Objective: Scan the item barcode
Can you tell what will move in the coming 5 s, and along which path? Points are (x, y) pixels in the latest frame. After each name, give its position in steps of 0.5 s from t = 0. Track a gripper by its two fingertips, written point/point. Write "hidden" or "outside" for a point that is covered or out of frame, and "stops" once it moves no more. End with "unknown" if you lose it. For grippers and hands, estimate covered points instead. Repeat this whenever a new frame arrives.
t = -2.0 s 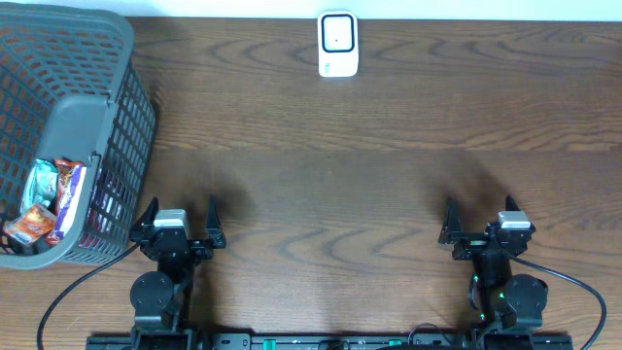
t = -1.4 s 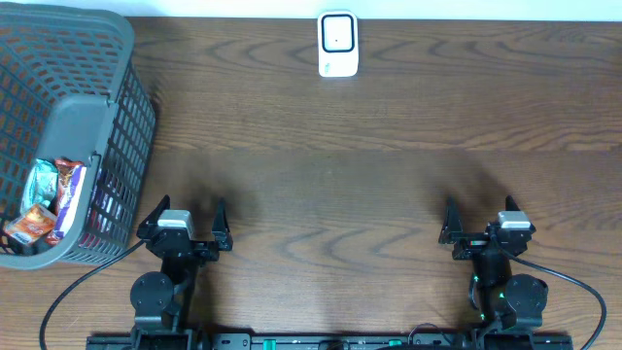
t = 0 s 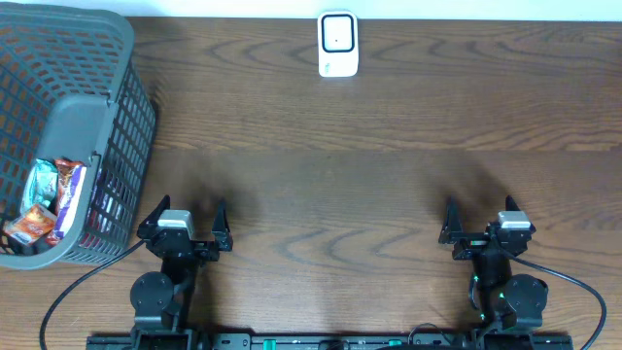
robot's left gripper: (170, 198)/(221, 201) (170, 198)/(221, 201) (170, 198)/(221, 201) (170, 198)/(221, 201) (170, 198)/(221, 201) (182, 195)/(232, 203) (174, 193)/(238, 230) (181, 128)/(242, 163) (62, 70)/(127, 59) outside/(40, 118) (26, 202)/(68, 163)

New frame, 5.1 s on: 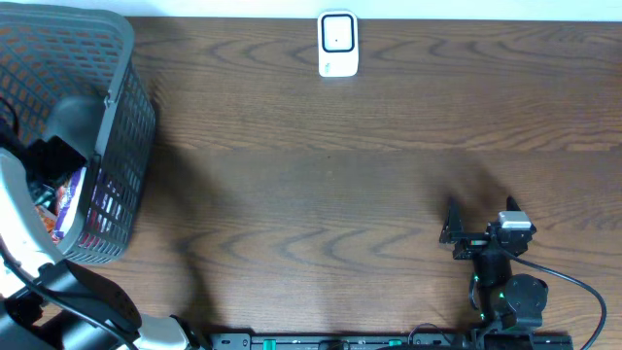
purple packet: (86, 204) (86, 204) (86, 207) (62, 164) (38, 120) (47, 86) (186, 88) (326, 89) (377, 124) (383, 130) (383, 130)
robot's left gripper: (32, 206)/(74, 169) (58, 209)/(98, 175) (84, 211)/(111, 186) (104, 202)/(106, 199) (67, 150)/(69, 147) outside (209, 47)/(211, 47) (326, 75)/(328, 76) (324, 67)/(365, 77) (78, 54)/(142, 35) (13, 160)/(60, 127)

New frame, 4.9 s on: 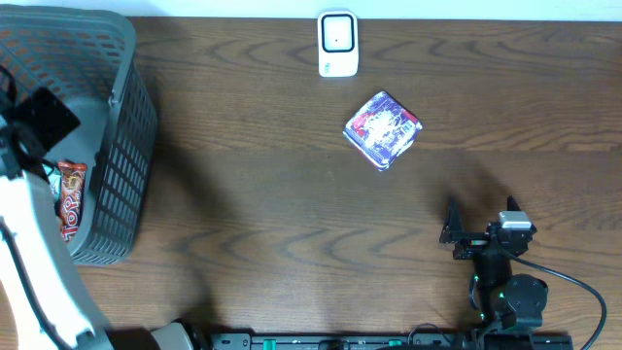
red Top chocolate bar: (69, 202) (69, 202) (69, 202) (69, 202) (67, 181) hidden hidden (338, 142) (338, 137) stops
robot's left gripper: (5, 152)/(56, 116) (46, 181)/(88, 157) (62, 201)/(102, 179) (83, 195)/(85, 194) (61, 148)/(62, 147) (8, 51)/(10, 50) (231, 37)/(233, 37) (335, 102)/(337, 102) (331, 111)/(353, 100) (173, 71)/(229, 59) outside/(52, 105)

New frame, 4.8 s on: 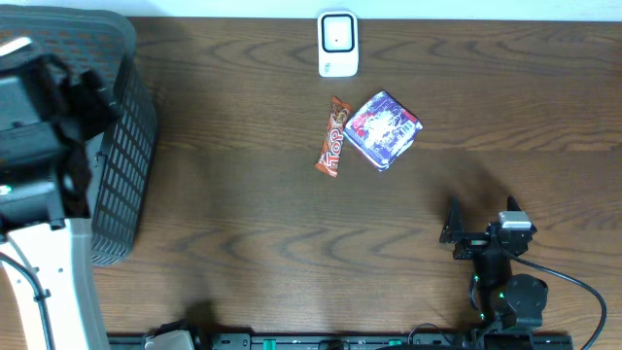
robot's left gripper: (32, 115)/(93, 85) outside/(44, 136) (15, 213)/(60, 181) (21, 253)/(53, 214) (30, 236)/(57, 198) (46, 247)/(67, 215) (50, 233)/(52, 230) (22, 208)/(23, 207) (4, 224)/(29, 176) (34, 251)/(61, 213) (45, 237)/(48, 233)

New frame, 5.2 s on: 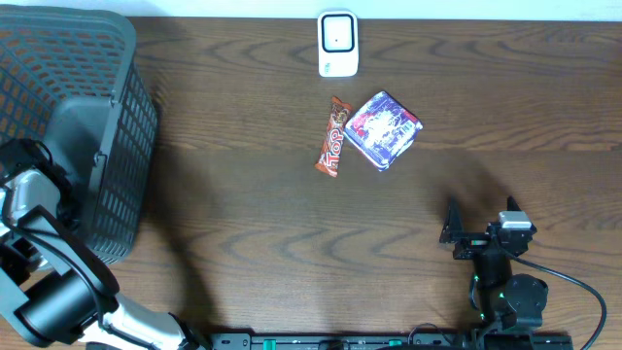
small orange packet: hidden hidden hidden (296, 68) hidden (313, 138) stops
robot's left gripper: (47, 238)/(49, 235) (24, 172)/(27, 166) (145, 49)/(150, 48) (311, 96)/(316, 97) (304, 125)/(323, 132) (243, 71)/(281, 78) (93, 103)/(150, 92) (4, 142)/(53, 113) (23, 171)/(69, 157) (14, 202)/(59, 186) (35, 208)/(61, 197)

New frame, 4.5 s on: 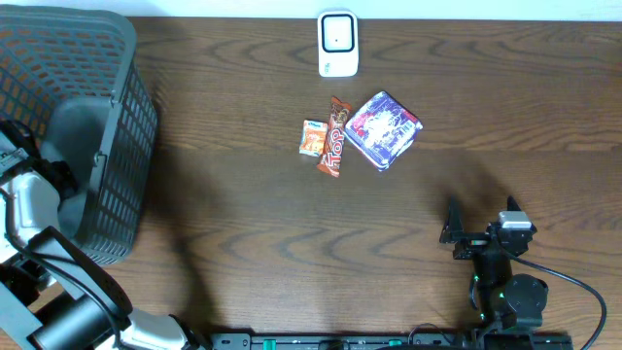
teal packet: hidden hidden hidden (81, 47) (267, 70) (302, 106) (293, 134) (289, 144) stops
robot's left gripper: (14, 202)/(59, 186) (35, 208)/(61, 197) (32, 179)/(35, 177) (79, 60)/(83, 58) (287, 92)/(290, 91) (294, 128)/(302, 127) (278, 118)/(302, 113) (196, 144)/(246, 130) (181, 160)/(231, 144) stops
robot's right gripper: (452, 198)/(506, 197) (453, 198)/(506, 197) (453, 198)/(506, 197) (452, 198)/(506, 197) (453, 198)/(506, 197) (453, 198)/(506, 197) (453, 198)/(506, 197) (453, 198)/(506, 197) (437, 201)/(483, 183) (445, 169)/(501, 144) (423, 108)/(468, 98)

